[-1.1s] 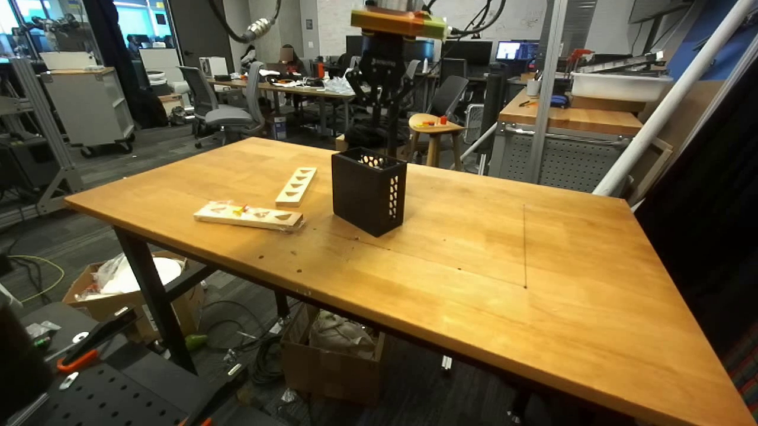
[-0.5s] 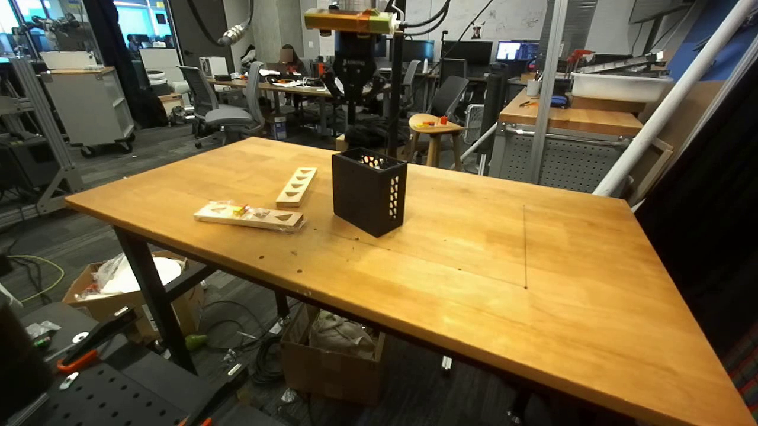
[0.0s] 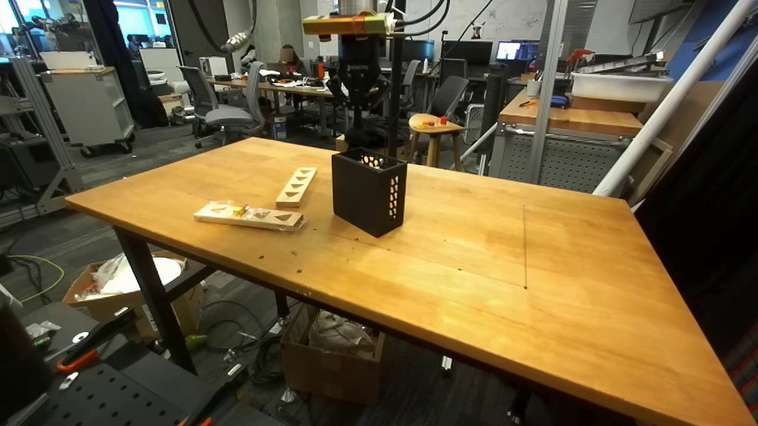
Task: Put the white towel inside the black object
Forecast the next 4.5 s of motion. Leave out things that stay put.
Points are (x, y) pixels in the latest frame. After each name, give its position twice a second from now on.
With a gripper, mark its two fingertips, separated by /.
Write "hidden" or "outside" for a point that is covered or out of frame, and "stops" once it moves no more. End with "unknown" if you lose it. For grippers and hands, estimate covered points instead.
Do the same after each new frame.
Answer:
gripper: (361, 131)/(360, 131) (367, 136)/(366, 136) (371, 152)/(369, 152) (367, 172)/(366, 172) (361, 191)/(360, 191) (360, 195)/(359, 195) (360, 192)/(359, 191) (364, 173)/(363, 173) (373, 141)/(370, 141) (377, 134)/(361, 132)

